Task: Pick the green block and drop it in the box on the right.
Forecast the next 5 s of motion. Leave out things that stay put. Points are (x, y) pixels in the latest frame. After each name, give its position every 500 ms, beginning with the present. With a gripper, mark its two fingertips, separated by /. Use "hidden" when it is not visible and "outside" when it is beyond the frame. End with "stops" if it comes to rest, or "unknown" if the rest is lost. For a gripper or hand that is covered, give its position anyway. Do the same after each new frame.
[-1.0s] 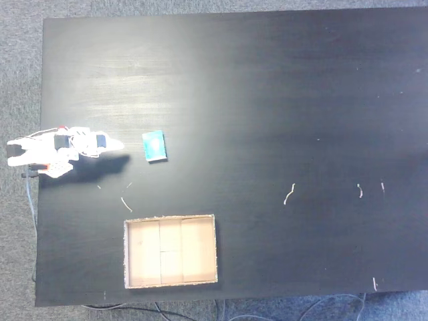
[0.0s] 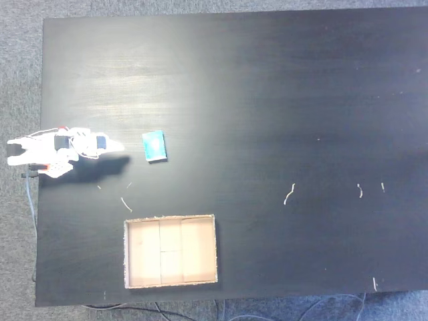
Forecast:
green-blue block: (154, 146) (154, 146) (154, 146) (154, 146) (152, 145) (146, 142) (118, 202) (154, 223) (153, 233) (152, 243) (150, 253)
gripper: (127, 147)/(127, 147) (119, 144)/(113, 150) (130, 149)/(121, 152) (144, 156)/(126, 158) (149, 153)/(135, 155) (146, 149)/(136, 151) (119, 207)/(113, 206) (153, 229)/(145, 227) (141, 249)/(132, 245) (139, 248)/(120, 237) (140, 148)/(140, 148)

